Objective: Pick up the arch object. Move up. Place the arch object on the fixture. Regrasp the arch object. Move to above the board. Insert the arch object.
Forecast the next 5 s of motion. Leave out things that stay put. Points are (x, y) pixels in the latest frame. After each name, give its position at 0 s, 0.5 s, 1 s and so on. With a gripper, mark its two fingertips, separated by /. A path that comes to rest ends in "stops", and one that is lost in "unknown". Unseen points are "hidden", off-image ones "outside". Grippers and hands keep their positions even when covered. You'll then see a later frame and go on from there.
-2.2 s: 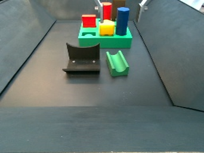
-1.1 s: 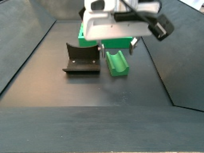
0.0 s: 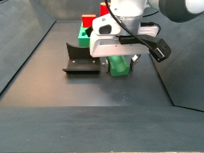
green arch block: (117, 63) (118, 62) (118, 61) (119, 57) (120, 50) (122, 37) (124, 21) (118, 11) (103, 11) (91, 12) (83, 12)
gripper: (108, 70)/(129, 68) (114, 69)/(124, 69) (113, 68)/(122, 67) (113, 67)/(122, 66) (114, 57)/(124, 56) (114, 45)/(125, 45) (116, 28)/(128, 28) (109, 19)/(122, 20) (96, 19)/(108, 20) (84, 19)/(96, 21) (76, 19)/(89, 20)

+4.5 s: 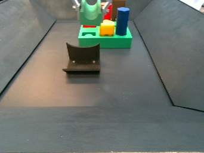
green arch block: (91, 12) (83, 12) (81, 20) (82, 31) (83, 41) (82, 47) (82, 54) stops
gripper: (84, 19)/(96, 21) (76, 19)/(89, 20) (75, 20)/(88, 19) (77, 31)/(89, 30) (78, 49)/(89, 49) (77, 61)/(87, 61) (70, 59)/(93, 59) (67, 45)/(92, 45) (65, 28)/(91, 27) (67, 5)/(93, 4) (67, 6)/(93, 3)

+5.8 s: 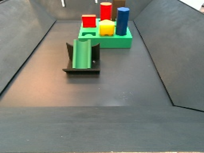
green arch block: (82, 54) (82, 54) (82, 54) (82, 54) (82, 54) (82, 54) (80, 50) (75, 35) (69, 15) (69, 3) hidden
gripper: (67, 7)/(94, 4) (67, 5)/(95, 4) (66, 4)/(95, 2) (69, 17)/(96, 15) (72, 35)/(97, 33) (73, 50)/(96, 48) (77, 49)/(87, 49) (71, 31)/(83, 32) (65, 5)/(78, 6) outside outside

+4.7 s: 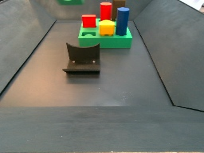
green arch block: (71, 1) hidden hidden hidden hidden hidden (87, 11) (88, 18) (88, 20) (87, 22) (87, 23)
gripper: outside outside outside outside outside outside (82, 5)/(91, 5) (83, 14)/(92, 14) (84, 17)/(92, 17) (82, 19)/(91, 19) (82, 19)/(90, 19)

